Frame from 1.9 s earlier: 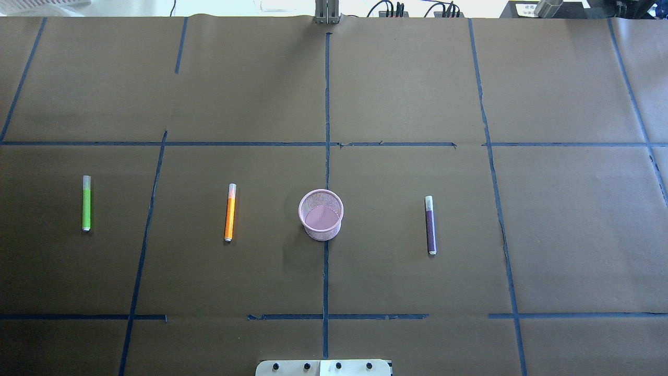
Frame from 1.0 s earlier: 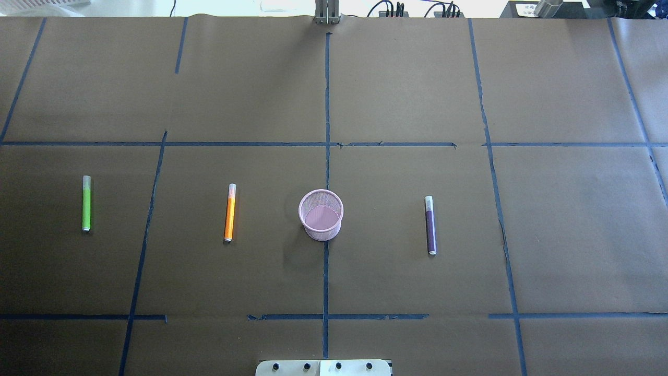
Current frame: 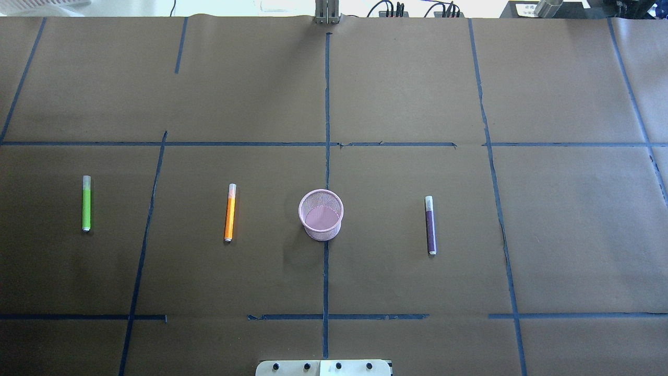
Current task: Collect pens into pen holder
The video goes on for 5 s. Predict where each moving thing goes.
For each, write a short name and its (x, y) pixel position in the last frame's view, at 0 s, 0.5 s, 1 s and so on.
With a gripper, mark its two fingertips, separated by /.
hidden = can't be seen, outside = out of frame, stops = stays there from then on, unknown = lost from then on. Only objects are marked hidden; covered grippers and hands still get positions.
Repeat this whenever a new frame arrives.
green highlighter pen: (87, 204) (87, 204) (87, 204) (87, 204) (87, 204) (87, 204) (85, 203) (99, 175) (148, 139) (213, 127) (284, 155)
robot's left gripper: outside (1, 160)/(44, 162) (38, 179)/(77, 176) (57, 190)/(94, 187) (66, 194)/(95, 192) (72, 196)/(95, 194) (82, 195)/(89, 194) (96, 166)/(103, 166) (151, 125)/(157, 127) (216, 116)/(223, 118) (284, 143)/(292, 145)

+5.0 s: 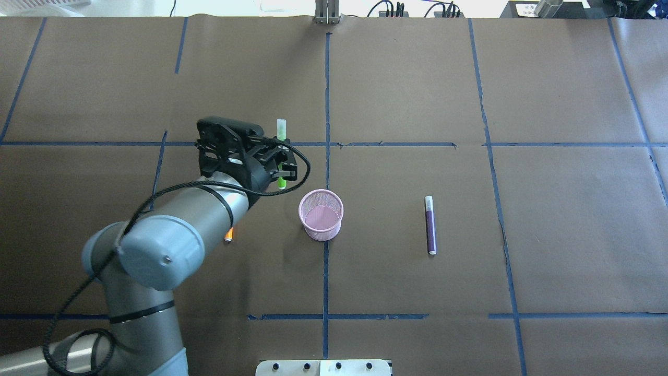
green highlighter pen: (282, 154) (307, 174) (326, 195) hidden (317, 209) stops
robot's left gripper: (280, 142)/(288, 143) (312, 157)/(320, 158) (323, 181)/(331, 183) (310, 183)/(345, 190) (304, 178)/(347, 187) (265, 168)/(308, 176) (190, 164)/(237, 169) (174, 164)/(221, 171) (173, 164)/(220, 171) (171, 165)/(218, 171) (168, 167)/(215, 173)

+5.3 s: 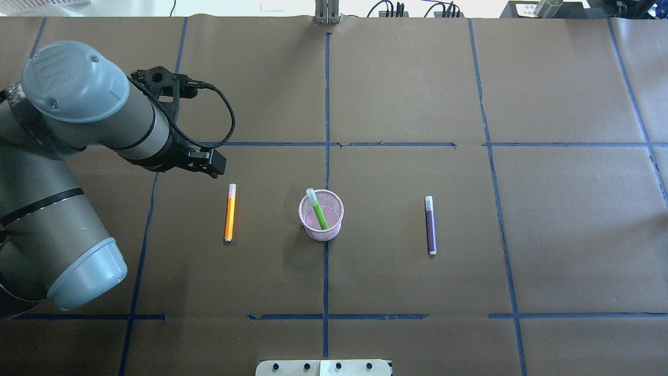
yellow highlighter pen: hidden hidden hidden hidden hidden hidden (662, 170) (633, 147) (560, 122) (483, 122) (414, 151)
robot's left gripper: (168, 167)/(215, 173) (168, 168)/(215, 174) (168, 168)/(215, 174) (168, 168)/(215, 174) (168, 168)/(215, 174) (168, 168)/(215, 174) (169, 168)/(215, 174) (158, 176)/(205, 181) (140, 172)/(186, 178) (135, 172)/(182, 177) (134, 172)/(181, 176)
robot's right gripper: outside outside outside outside outside outside (660, 171)/(666, 169) (625, 138)/(631, 137) (556, 106)/(563, 106) (469, 112)/(476, 112) (389, 149)/(397, 149)

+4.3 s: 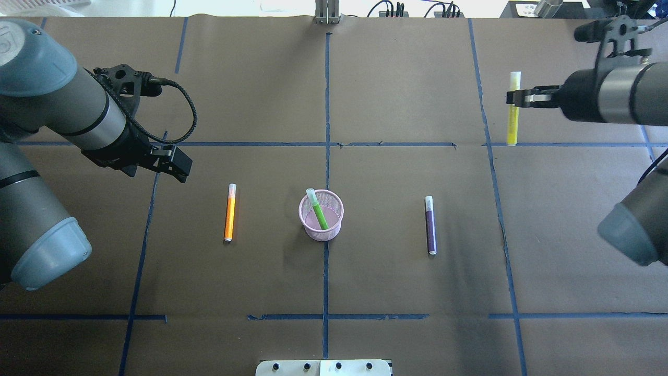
yellow highlighter pen: (514, 109) (444, 138) (375, 168) hidden hidden hidden hidden (320, 208) stops
robot's left gripper: (136, 172)/(183, 178) (135, 171)/(181, 176) (134, 172)/(181, 176) (135, 172)/(182, 177) (135, 172)/(182, 177) (135, 172)/(182, 177) (135, 173)/(182, 177) (138, 173)/(186, 176) (149, 178)/(195, 181) (187, 185)/(229, 185) (206, 193)/(242, 193)
robot's right gripper: (506, 100)/(513, 100) (426, 135)/(433, 134) (355, 163)/(364, 162) (327, 169)/(335, 169) (317, 173)/(325, 172) (310, 177)/(329, 176) (297, 175)/(343, 172) (323, 165)/(369, 163) (369, 156)/(416, 154) (431, 144)/(476, 136) (456, 143)/(500, 133)

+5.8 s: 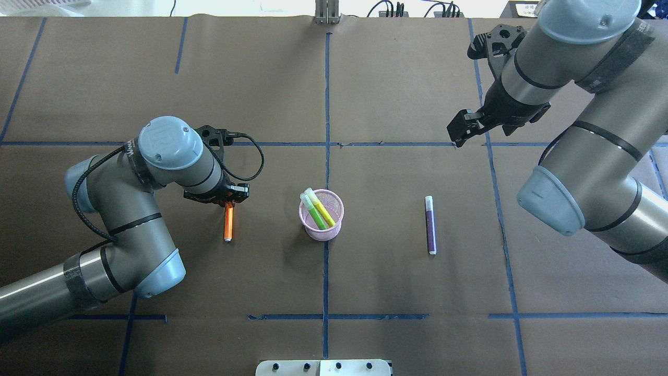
orange highlighter pen: (230, 212) (230, 212) (230, 212) (229, 212) (229, 211) (231, 208) (255, 174) (289, 166) (313, 179) (331, 194) (330, 205)
robot's left gripper: (223, 204)/(233, 204) (223, 204)/(233, 204) (223, 205)/(234, 205) (222, 205)/(234, 205) (222, 205)/(232, 205) (227, 202)/(235, 202) (251, 166)/(259, 166) (290, 152)/(298, 153) (319, 175)/(327, 177) (328, 178)/(336, 180) (320, 176)/(344, 183)

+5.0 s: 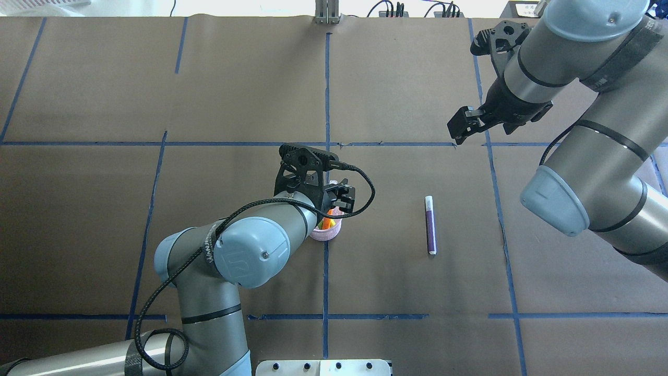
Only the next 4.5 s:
robot's left gripper: (321, 177)/(343, 183) (306, 172)/(347, 183) (252, 162)/(294, 168) (188, 169)/(232, 172) (175, 170)/(219, 174) stops
robot's right gripper: (458, 141)/(503, 132) (458, 142)/(503, 132) (457, 144)/(502, 134) (439, 168)/(483, 162) (423, 191)/(463, 187) (420, 203)/(456, 199) (417, 210)/(451, 209) (415, 220)/(442, 220) (417, 224)/(441, 223) (424, 224)/(434, 224)

